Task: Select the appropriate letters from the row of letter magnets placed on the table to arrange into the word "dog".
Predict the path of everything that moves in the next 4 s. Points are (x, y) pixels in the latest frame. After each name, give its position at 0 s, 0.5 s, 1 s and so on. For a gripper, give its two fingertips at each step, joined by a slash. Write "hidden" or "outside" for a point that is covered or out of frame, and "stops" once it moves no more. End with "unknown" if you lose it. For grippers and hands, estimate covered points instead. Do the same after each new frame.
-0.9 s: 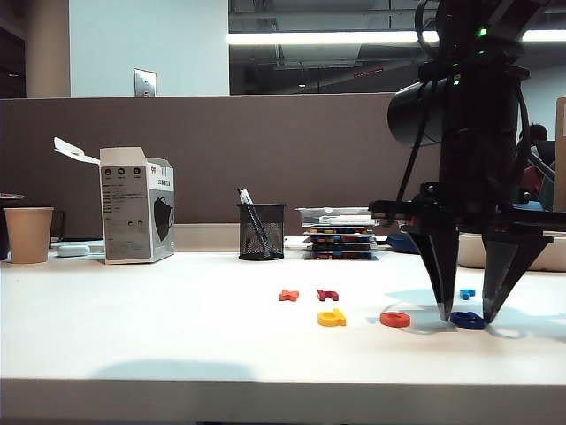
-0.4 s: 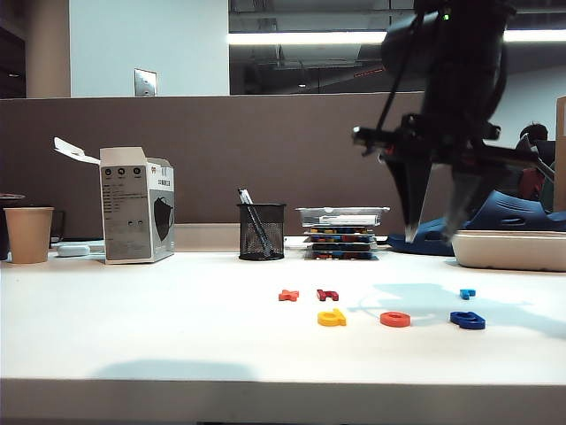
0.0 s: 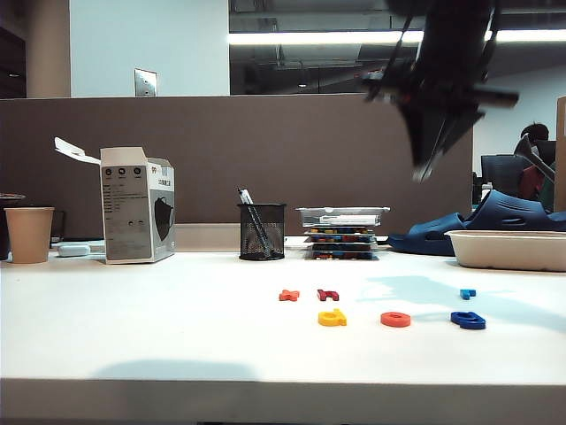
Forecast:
robot's right gripper: (417, 187)/(419, 187) (493, 70)/(495, 70) outside outside outside outside outside outside outside

